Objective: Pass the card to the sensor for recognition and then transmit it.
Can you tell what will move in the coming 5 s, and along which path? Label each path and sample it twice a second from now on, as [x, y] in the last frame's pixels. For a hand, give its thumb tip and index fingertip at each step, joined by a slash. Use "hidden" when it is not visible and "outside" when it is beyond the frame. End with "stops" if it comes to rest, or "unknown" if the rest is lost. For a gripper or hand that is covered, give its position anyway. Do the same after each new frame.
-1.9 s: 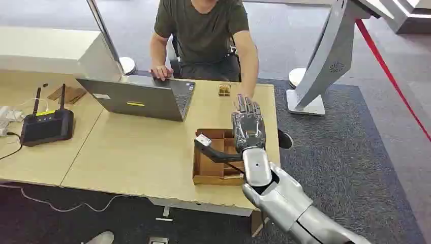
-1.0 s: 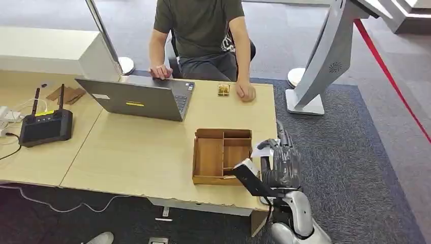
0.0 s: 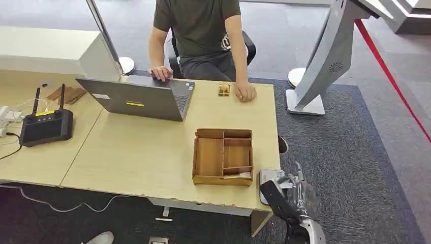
white card: [286, 184] [282, 186] [277, 176] [265, 150] [253, 128] [247, 125] [243, 122] [240, 109] [237, 96] [235, 86] [237, 87]
robot hand: [278, 182]/[285, 177] [276, 184]/[282, 179] [274, 175]/[280, 170] [261, 148]/[266, 142] [249, 124]/[254, 118] [243, 122]/[247, 115] [240, 125]/[245, 116] [237, 138]/[245, 115] [233, 150]/[246, 114] [229, 164]/[243, 118] [222, 183]/[228, 137]
human hand on the right: [236, 93]/[241, 100] [236, 93]/[241, 100] [237, 93]/[241, 100] [238, 91]/[243, 99] [237, 86]/[241, 95] [224, 88]/[231, 98] [231, 110]/[238, 123] [233, 100]/[239, 109] [235, 90]/[241, 96] [237, 83]/[242, 86] [237, 87]/[241, 93]

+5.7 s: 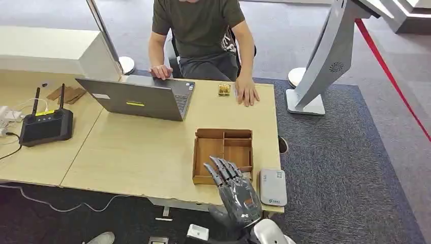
robot hand: [211, 209]/[205, 164] [215, 206]/[207, 168] [216, 208]/[208, 171] [219, 204]/[212, 167] [225, 193]/[221, 156] [229, 187]/[227, 149] [230, 187]/[228, 150] [231, 188]/[229, 151] [232, 188]/[230, 151] [232, 189]/[231, 152] [234, 186]/[232, 157]

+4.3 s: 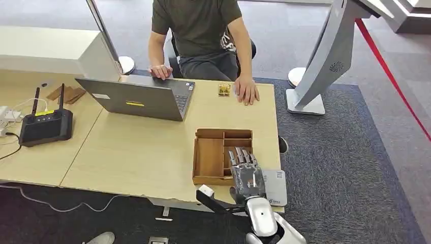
tan card: hidden hidden hidden [234, 175] [230, 173] [231, 161] [231, 160] [216, 127] [215, 127] [216, 128] hidden
robot hand: [232, 189]/[230, 152] [233, 189]/[231, 152] [234, 183]/[233, 164] [234, 179]/[233, 168] [232, 176]/[231, 166] [232, 164]/[231, 153] [232, 162]/[231, 152] [216, 127]/[214, 117] [215, 127]/[213, 118] stops
human hand on the right: [236, 93]/[240, 102] [236, 93]/[240, 102] [236, 93]/[240, 102] [236, 93]/[240, 102] [236, 93]/[240, 102] [236, 93]/[240, 102] [236, 93]/[240, 102] [236, 92]/[240, 101] [217, 100]/[221, 110] [211, 108]/[216, 118] [212, 112]/[218, 121]

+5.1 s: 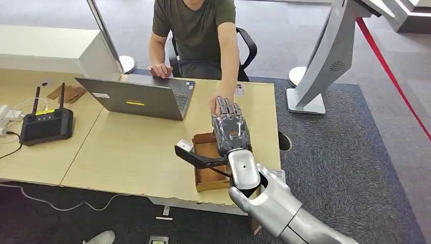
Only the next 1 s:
robot hand: [217, 131]/[214, 118] [218, 140]/[213, 104] [218, 142]/[212, 102]
human hand on the right: [212, 113]/[218, 121] [212, 103]/[219, 111] [217, 69]/[218, 74]

